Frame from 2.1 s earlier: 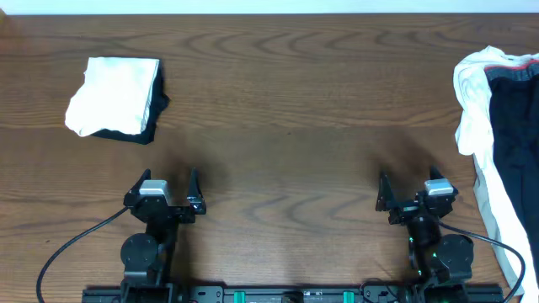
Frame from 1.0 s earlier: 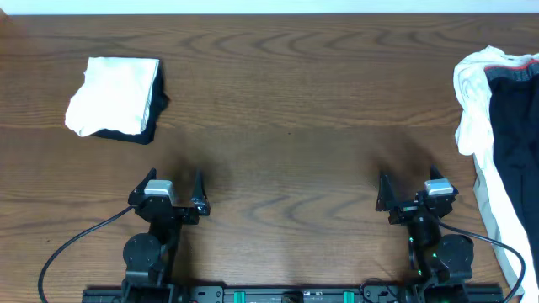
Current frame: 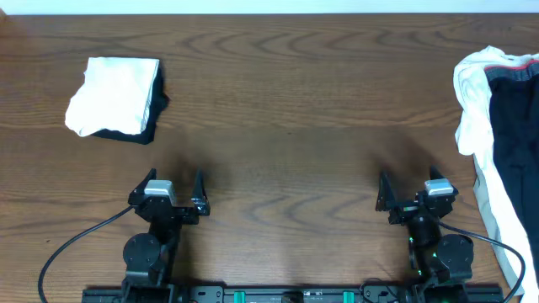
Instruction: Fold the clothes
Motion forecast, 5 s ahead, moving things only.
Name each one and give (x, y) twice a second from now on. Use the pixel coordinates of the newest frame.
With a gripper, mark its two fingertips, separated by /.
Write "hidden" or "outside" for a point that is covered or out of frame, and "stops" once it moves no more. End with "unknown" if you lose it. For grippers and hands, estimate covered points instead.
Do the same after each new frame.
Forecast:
robot's right gripper: (383, 171)/(428, 166) (383, 171)/(428, 166) (383, 171)/(428, 166) (383, 171)/(428, 166) (383, 171)/(428, 166) (383, 170)/(429, 164) (430, 142)/(488, 145) (464, 42)/(525, 49) (526, 38)/outside (507, 76)/(533, 78) (492, 81)/(517, 82)

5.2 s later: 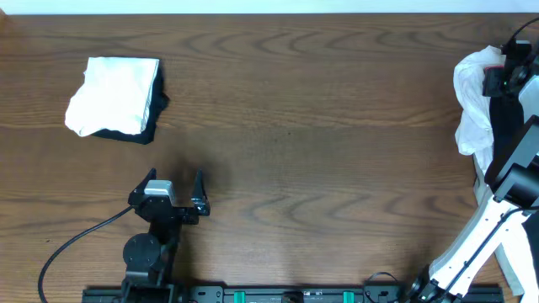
black leggings with red-trimmed waistband: (520, 139) (520, 138) (519, 136) (449, 136) (379, 135) (322, 152) (312, 152) stops
robot's right gripper: (489, 81)/(511, 82) (498, 73)/(508, 73) (502, 67)/(502, 67) (464, 7)/(464, 7) (245, 62)/(245, 62) (180, 134)/(180, 134) (173, 146)/(192, 124) (283, 99)/(309, 86) (376, 122)/(385, 122) (366, 147)/(374, 147) (370, 134)/(373, 134)

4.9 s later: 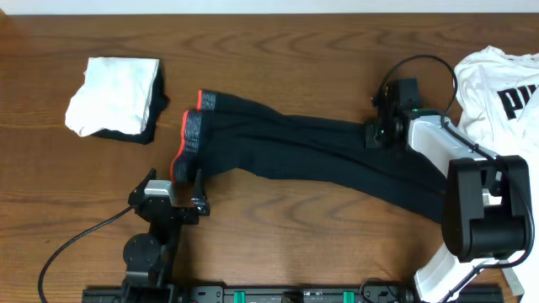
robot's left gripper: (157, 171)/(201, 173) (157, 171)/(201, 173) (157, 171)/(201, 173) (158, 170)/(202, 173) (160, 171)/(204, 170) (172, 165)/(212, 161) (173, 171)/(206, 160) (181, 180)/(209, 169) (187, 177)/(203, 171) (194, 183)/(195, 183) (186, 166)/(189, 165)
robot's right gripper: (369, 138)/(373, 138) (370, 113)/(372, 113) (365, 94)/(383, 94) (387, 87)/(412, 87) (386, 110)/(412, 111) (390, 123)/(418, 124) (391, 123)/(419, 124) (391, 123)/(420, 124) (390, 123)/(420, 124) (391, 132)/(419, 134) (399, 148)/(427, 152)

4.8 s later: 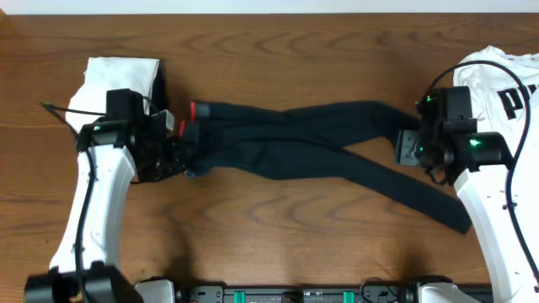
black leggings with red-trimmed waistband: (310, 151) (308, 153) (304, 154) (304, 154) (304, 154) (296, 149) (297, 153) stops
robot's left gripper: (186, 165)/(189, 164) (180, 178)/(190, 175) (167, 172)/(197, 161) (167, 134)/(195, 124) (194, 128)/(197, 126) (188, 97)/(188, 97) (185, 162)/(186, 162) (190, 200)/(194, 198) (176, 167)/(196, 159) (177, 128)/(195, 122) (177, 119)/(195, 113)
robot's right gripper: (399, 147)/(428, 150) (390, 157)/(417, 161) (386, 161)/(413, 165) (383, 151)/(410, 155) stops

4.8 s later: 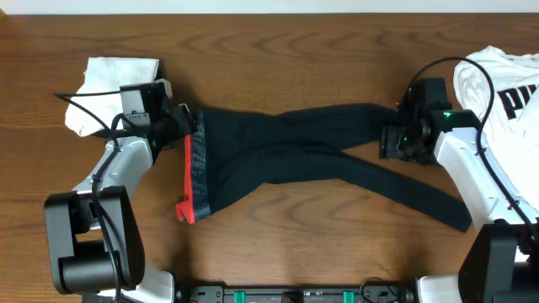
black leggings with red-trimmed waistband: (297, 157) (297, 157) (300, 158) (300, 158) (288, 146) (281, 124) (289, 129) (297, 134) (311, 142) (329, 151) (318, 147)
robot's left gripper: (177, 121)/(195, 115) (177, 117)/(195, 111) (194, 117)/(212, 113) (200, 112)/(205, 111) (190, 76)/(191, 76) (180, 60)/(181, 60) (196, 35)/(197, 35) (238, 39)/(239, 40) (270, 67)/(271, 67) (298, 86)/(299, 86) (270, 71)/(271, 71)
robot's right gripper: (382, 149)/(410, 152) (382, 147)/(410, 151) (381, 147)/(410, 150) (381, 147)/(410, 150) (382, 147)/(410, 151) (381, 147)/(410, 150) (377, 133)/(405, 134) (390, 100)/(422, 99) (391, 106)/(423, 105) (394, 110)/(428, 109) (395, 111)/(429, 111)

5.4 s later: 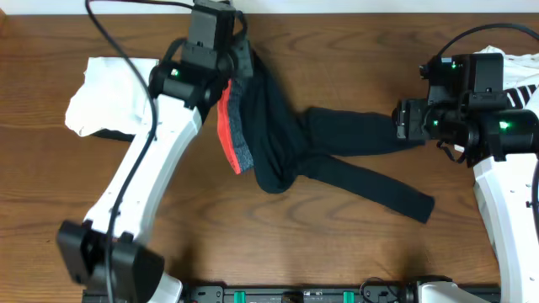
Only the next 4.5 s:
black leggings with red-trimmed waistband: (306, 141) (308, 145) (308, 145) (308, 145) (308, 145) (309, 145) (309, 145) (317, 144) (322, 144) (322, 144)
robot's left gripper: (234, 46)/(235, 46) (199, 32)/(229, 24) (181, 106)/(210, 92) (190, 149)/(208, 141) (214, 166)/(226, 162) (222, 166)/(234, 162) (254, 152)/(266, 149) (270, 150)/(282, 148) (244, 158)/(259, 156) (245, 160)/(263, 157)
robot's right gripper: (394, 114)/(428, 114) (394, 120)/(427, 120) (392, 126)/(425, 126) (382, 127)/(411, 127) (375, 125)/(402, 125) stops

